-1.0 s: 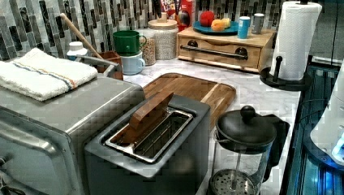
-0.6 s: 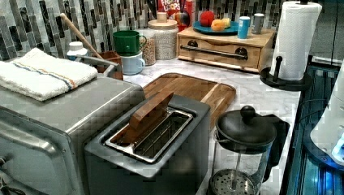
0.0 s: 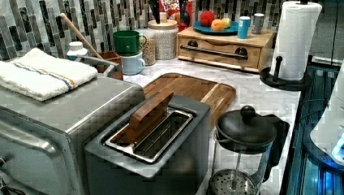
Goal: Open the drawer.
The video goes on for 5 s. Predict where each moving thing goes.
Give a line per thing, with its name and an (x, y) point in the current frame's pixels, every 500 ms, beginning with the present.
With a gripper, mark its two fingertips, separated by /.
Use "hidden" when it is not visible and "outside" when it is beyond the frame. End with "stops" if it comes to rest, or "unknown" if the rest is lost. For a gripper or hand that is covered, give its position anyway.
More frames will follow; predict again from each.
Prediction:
wooden drawer with black handle: (222, 51) (222, 51) (222, 51) (222, 51) (222, 51) (222, 51) (222, 51) (222, 51) (220, 52) (217, 57) (213, 61)
black robot gripper: (158, 24)/(182, 20) (179, 34)/(192, 27) (193, 37)/(205, 29) (200, 41)/(212, 32) (195, 45)/(206, 33) (195, 51)/(205, 41) (198, 55)/(207, 46) (201, 59)/(210, 50) (198, 64)/(209, 55) (185, 70)/(199, 61) (173, 76)/(190, 67)

